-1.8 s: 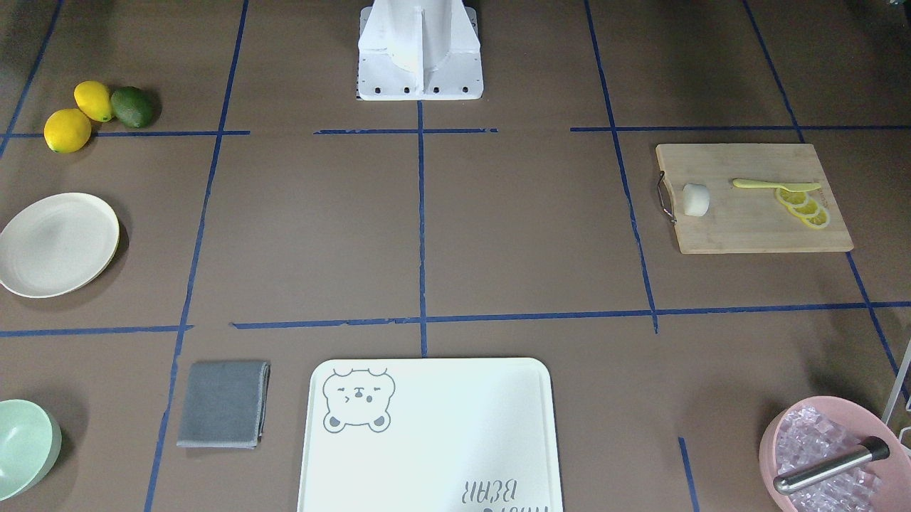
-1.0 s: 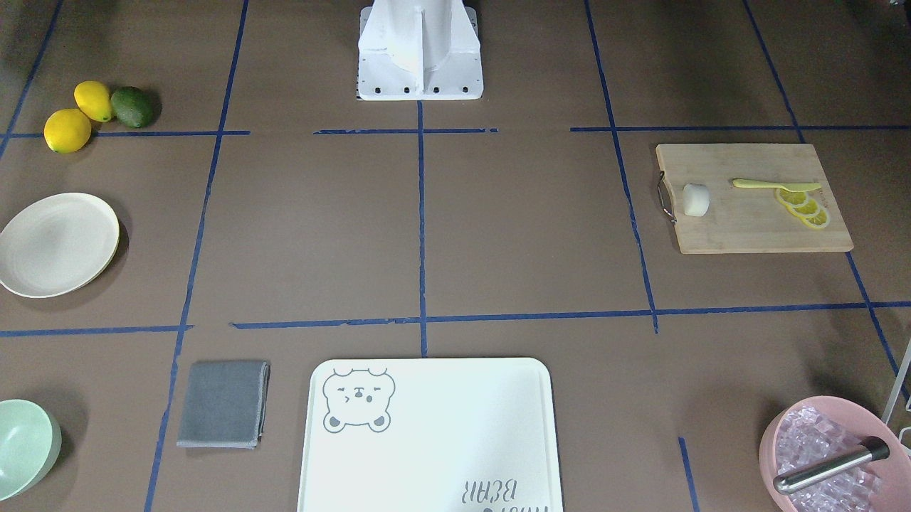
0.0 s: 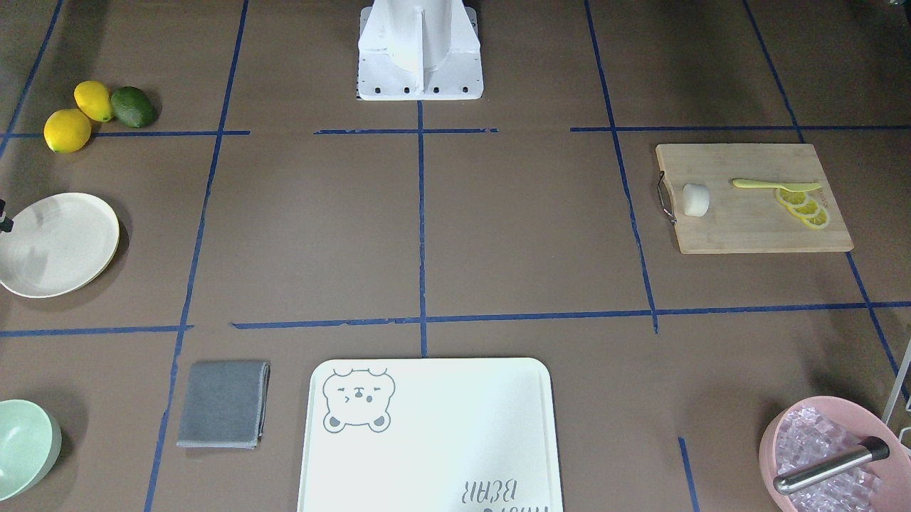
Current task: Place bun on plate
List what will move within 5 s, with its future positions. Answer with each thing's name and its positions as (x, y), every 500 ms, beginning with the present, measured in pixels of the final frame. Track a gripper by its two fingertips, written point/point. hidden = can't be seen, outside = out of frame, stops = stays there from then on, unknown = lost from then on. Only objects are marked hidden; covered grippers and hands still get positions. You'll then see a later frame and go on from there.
white round plate: (58, 245) (73, 247) (87, 250) (134, 249) (277, 238) (391, 230) (431, 230) stops
robot's right gripper: (16, 221)/outside (32, 228)/outside (24, 239)/(17, 240) (63, 258)/(60, 259) (218, 257)/(216, 258) (348, 243)/(346, 243) (381, 237)/(378, 238) (374, 238)/(332, 245) (270, 248)/(215, 256) (72, 241)/(5, 259) outside

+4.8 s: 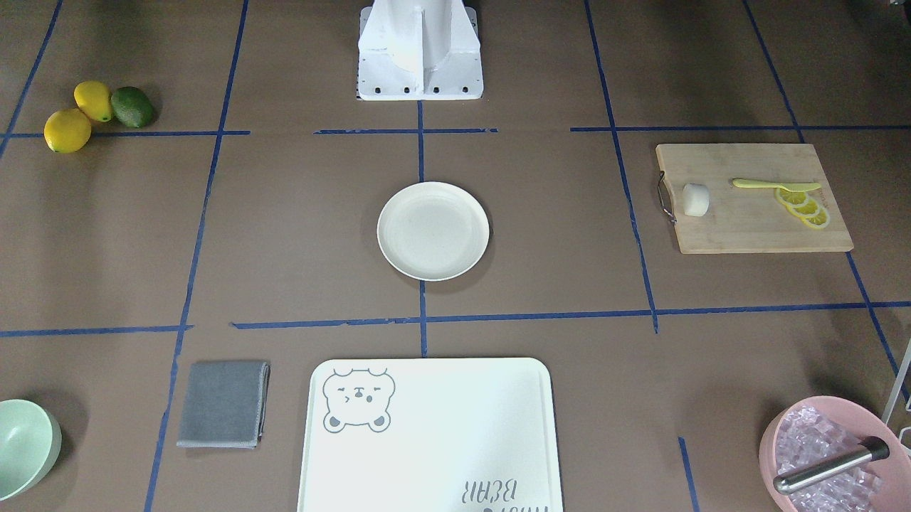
white bun: (696, 199) (696, 199) (696, 199) (696, 199) (696, 199) (695, 199) (693, 199) (681, 202) (637, 210) (551, 216) (465, 223)
robot's left gripper: outside outside outside/(898, 188) (829, 214)/(779, 203) (748, 213)/(701, 204) (720, 207)/(676, 199) (707, 209)/(686, 205) (683, 207)/(670, 205) (597, 215)/(582, 214) (466, 215)/(451, 216) (437, 221)/(417, 223)

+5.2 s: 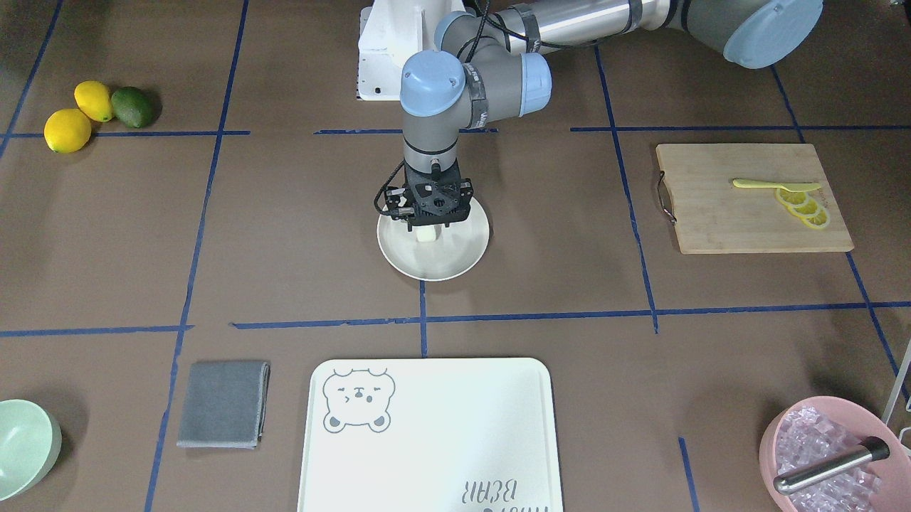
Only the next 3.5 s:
robot's left gripper: (445, 223)/(414, 226) (495, 210)/(444, 210) (650, 198)/(595, 188) (863, 190)/(803, 174) outside/(905, 148) outside stops

